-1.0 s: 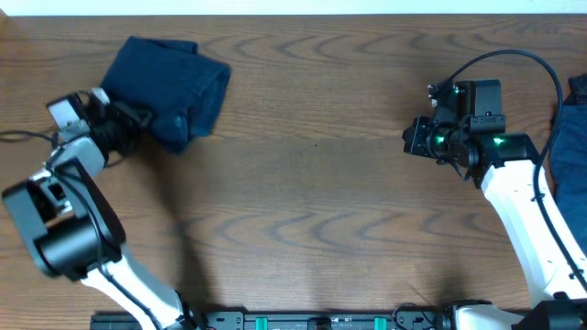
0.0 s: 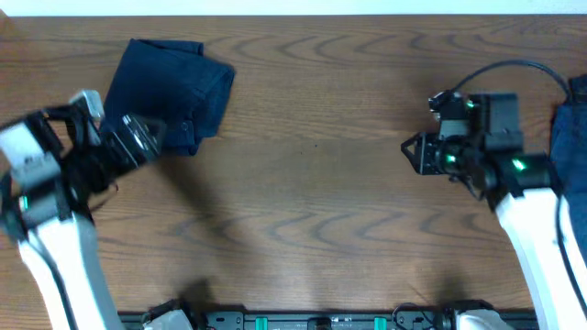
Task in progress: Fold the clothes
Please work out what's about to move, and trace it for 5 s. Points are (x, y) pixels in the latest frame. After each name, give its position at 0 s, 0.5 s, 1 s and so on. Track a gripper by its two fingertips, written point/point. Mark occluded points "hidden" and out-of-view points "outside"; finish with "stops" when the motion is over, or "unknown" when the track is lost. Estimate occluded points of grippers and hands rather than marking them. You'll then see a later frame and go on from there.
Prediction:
robot's left gripper: (128, 145)/(164, 127) (112, 196)/(170, 190) (109, 198)/(168, 190) (109, 198)/(168, 190) (108, 198)/(167, 190) (108, 198)/(167, 190) (109, 198)/(168, 190) (130, 157)/(191, 167) (158, 183)/(214, 198) (178, 188)/(227, 203) (184, 188)/(230, 204)
robot's right gripper: (403, 146)/(414, 146) (410, 163)/(459, 150) (414, 179)/(465, 166) (420, 186)/(475, 170) (405, 194)/(454, 179) stops

